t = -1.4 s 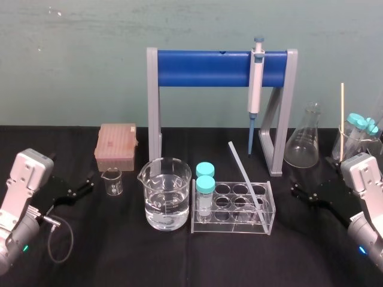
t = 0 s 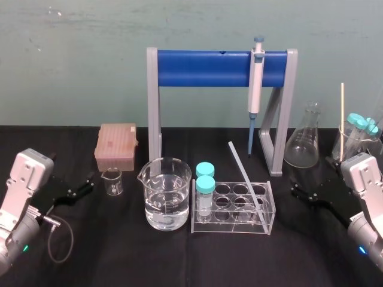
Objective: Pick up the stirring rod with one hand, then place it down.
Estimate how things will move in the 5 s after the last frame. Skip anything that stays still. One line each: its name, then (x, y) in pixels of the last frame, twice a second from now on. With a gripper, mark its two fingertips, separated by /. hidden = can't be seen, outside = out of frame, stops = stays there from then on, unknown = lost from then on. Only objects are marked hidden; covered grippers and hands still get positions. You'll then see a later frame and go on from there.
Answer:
robot's right gripper: (291, 179)/(323, 163) (291, 179)/(323, 163) (291, 179)/(323, 163) (291, 179)/(323, 162) (274, 175)/(306, 154) (245, 168)/(272, 145) (225, 172)/(247, 153) (222, 171)/(244, 155) (222, 171)/(243, 155) (226, 167)/(239, 158) (234, 164)/(236, 163)

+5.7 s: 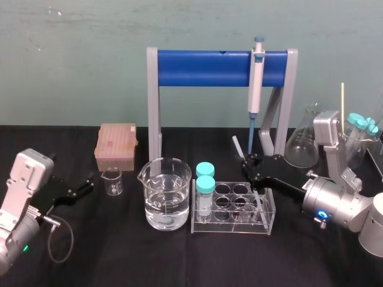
translucent white stirring rod: (250, 182) (256, 143) (278, 116) (279, 124) (280, 131) (281, 139) stops
robot's right gripper: (234, 160)/(236, 159) (244, 118)/(247, 116) (268, 95)/(271, 93) (273, 119)/(275, 117) stops

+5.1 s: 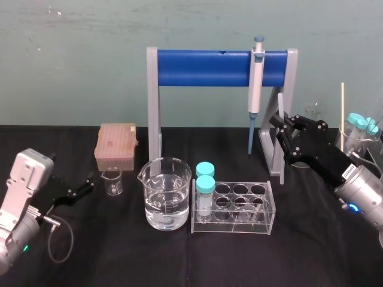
translucent white stirring rod: (281, 139) (281, 139) (281, 139) (281, 139) (277, 142) (271, 146) (265, 150) (260, 158) (256, 168) (251, 177) (250, 181)
robot's right gripper: (272, 118)/(275, 115) (272, 118)/(275, 115) (272, 118)/(275, 115) (272, 118)/(275, 115) (271, 118)/(274, 116) (268, 122)/(270, 120) (255, 128)/(257, 126) (251, 133)/(253, 131) (245, 142)/(247, 140) (236, 157)/(238, 155) (235, 161)/(237, 159)

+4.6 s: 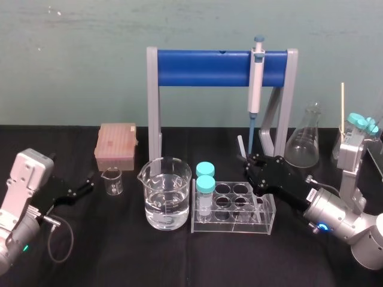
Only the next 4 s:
translucent white stirring rod: (250, 179) (250, 181) (249, 184) (248, 187) stops
robot's right gripper: (235, 159)/(237, 157) (235, 161)/(237, 159) (232, 162)/(238, 156) (227, 166)/(241, 150) (234, 147)/(255, 126) (295, 124)/(325, 117) (292, 156)/(321, 151) stops

